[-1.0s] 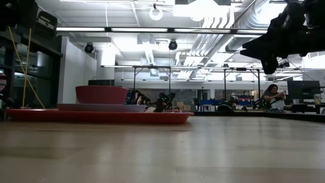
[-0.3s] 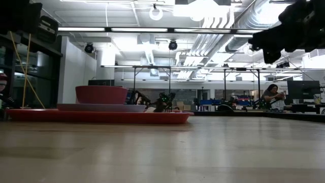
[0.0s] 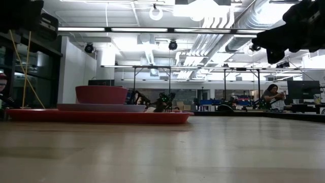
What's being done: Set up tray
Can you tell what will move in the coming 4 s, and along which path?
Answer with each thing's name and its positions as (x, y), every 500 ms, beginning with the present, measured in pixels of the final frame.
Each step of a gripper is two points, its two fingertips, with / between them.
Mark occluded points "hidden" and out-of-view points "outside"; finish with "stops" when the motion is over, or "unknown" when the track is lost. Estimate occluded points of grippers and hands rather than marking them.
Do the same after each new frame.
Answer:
robot's right gripper: (257, 36)/(254, 39) (256, 37)/(253, 40) (256, 43)/(254, 47) stops

